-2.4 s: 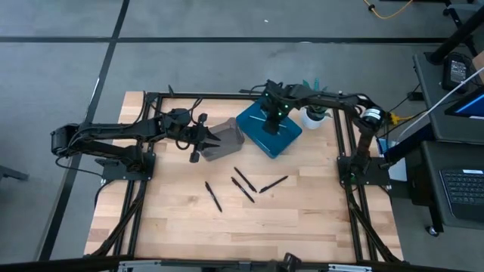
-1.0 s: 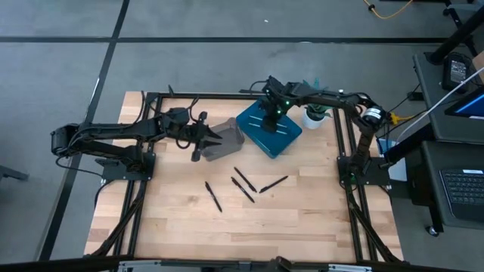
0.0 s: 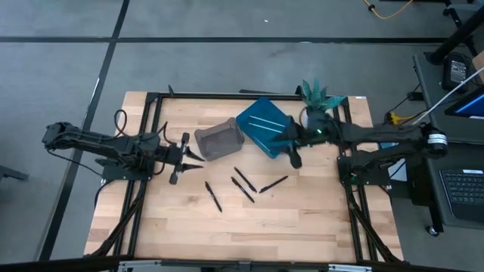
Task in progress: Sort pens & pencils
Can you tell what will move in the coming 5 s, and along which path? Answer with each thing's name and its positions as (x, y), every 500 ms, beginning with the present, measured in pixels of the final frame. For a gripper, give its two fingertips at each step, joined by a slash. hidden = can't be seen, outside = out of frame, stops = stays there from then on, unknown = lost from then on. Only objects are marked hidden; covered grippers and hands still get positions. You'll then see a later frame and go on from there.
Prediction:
black pen: (213, 196) (213, 196) (213, 196) (213, 196) (213, 196) (213, 196) (213, 196) (213, 197) (214, 195) (217, 187) (218, 157)
robot's left gripper: (205, 162)/(203, 167) (202, 185)/(200, 189) (211, 180)/(210, 185) (214, 183)/(212, 187) (214, 193)/(212, 197) (212, 196)/(210, 200) (212, 191)/(210, 195) (213, 194)/(211, 198) (212, 196)/(211, 197) (218, 189)/(218, 190) (219, 155)/(219, 156)
robot's right gripper: (269, 148)/(269, 141) (273, 168)/(272, 160) (274, 174)/(272, 166) stops

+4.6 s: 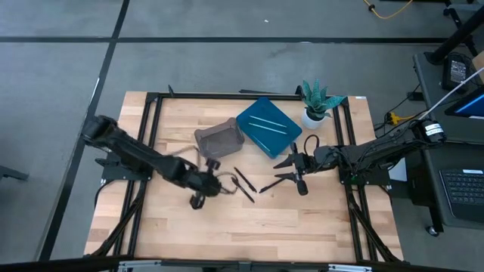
black pen: (218, 185) (218, 150) (216, 138) (217, 140) (217, 141) (217, 145) (218, 150) (222, 154) (225, 158) stops
grey translucent container: (219, 139) (219, 139) (219, 139) (219, 139) (219, 139) (219, 139) (220, 140) (222, 145) (225, 150) stops
robot's left gripper: (219, 185)/(218, 185) (220, 150)/(220, 151) (219, 137)/(219, 138) (218, 133)/(218, 134) (218, 140)/(218, 141) (219, 142)/(219, 144) (221, 144)/(222, 148) (233, 144)/(233, 148) (237, 154)/(236, 159) (234, 165)/(233, 170) (238, 173)/(236, 179)
robot's right gripper: (275, 176)/(274, 169) (275, 176)/(274, 169) (275, 176)/(274, 169) (276, 177)/(274, 169) (276, 177)/(275, 170) (276, 177)/(275, 170) (276, 177)/(275, 170) (276, 177)/(275, 170) (276, 177)/(275, 170) (278, 187)/(276, 179) (281, 193)/(278, 186)

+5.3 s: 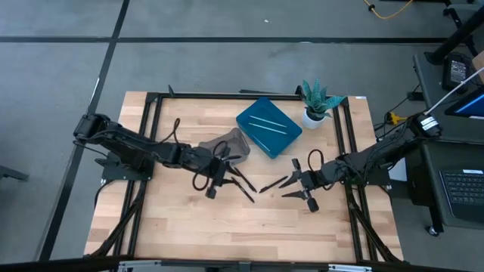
black pen: (245, 180) (245, 180) (245, 180) (245, 180) (245, 180) (245, 180) (245, 180) (244, 180) (245, 179) (244, 175) (236, 168)
robot's left gripper: (241, 177)/(239, 182) (244, 175)/(243, 180) (242, 172)/(240, 177) (241, 172)/(239, 176) (244, 174)/(241, 178) (244, 176)/(241, 180) (242, 176)/(239, 180) (240, 177)/(238, 180) (239, 178)/(239, 178) (242, 173)/(242, 174) (232, 166)/(232, 167)

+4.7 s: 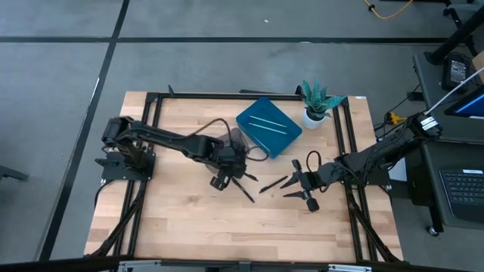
black pen: (243, 172) (231, 166) (226, 159) (224, 153) (222, 150) (221, 153) (221, 155) (221, 151) stops
robot's left gripper: (238, 170)/(238, 171) (230, 164)/(230, 165) (228, 156)/(228, 156) (224, 145)/(224, 146) (220, 149)/(220, 149) (216, 149)/(216, 150) (218, 157)/(218, 157) (220, 152)/(221, 156) (228, 144)/(229, 148) (231, 161)/(230, 166) (238, 182)/(236, 186)

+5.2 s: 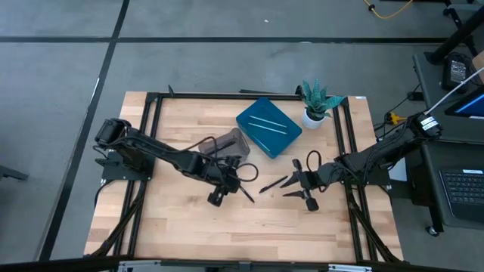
black pen: (243, 190) (243, 190) (243, 190) (243, 190) (243, 190) (243, 189) (242, 189) (242, 189) (238, 183) (228, 173) (221, 162)
robot's left gripper: (238, 183)/(236, 188) (243, 184)/(241, 188) (242, 188)/(240, 191) (243, 186)/(240, 190) (244, 187)/(241, 190) (243, 188)/(240, 192) (240, 189)/(240, 190) (241, 189)/(240, 190) (239, 183)/(239, 184) (229, 175)/(229, 175) (228, 160)/(228, 161)

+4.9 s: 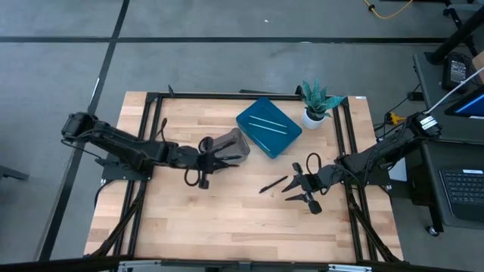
black pen: (222, 165) (220, 152) (218, 148) (221, 152) (222, 153) (218, 154) stops
robot's left gripper: (228, 165)/(227, 165) (227, 147)/(227, 148) (223, 146)/(223, 147) (223, 152)/(223, 152) (223, 154)/(223, 155) (223, 153)/(224, 156) (233, 150)/(233, 154) (229, 166)/(229, 170) (223, 175)/(223, 179) (218, 177)/(218, 182) (218, 181)/(217, 185)
robot's right gripper: (285, 200)/(282, 193) (285, 200)/(282, 193) (285, 200)/(282, 193) (285, 199)/(282, 192) (285, 199)/(282, 192) (285, 199)/(282, 192) (284, 197)/(281, 189) (280, 189)/(278, 181) (278, 179)/(277, 171) (276, 191)/(275, 184) (278, 193)/(276, 186)

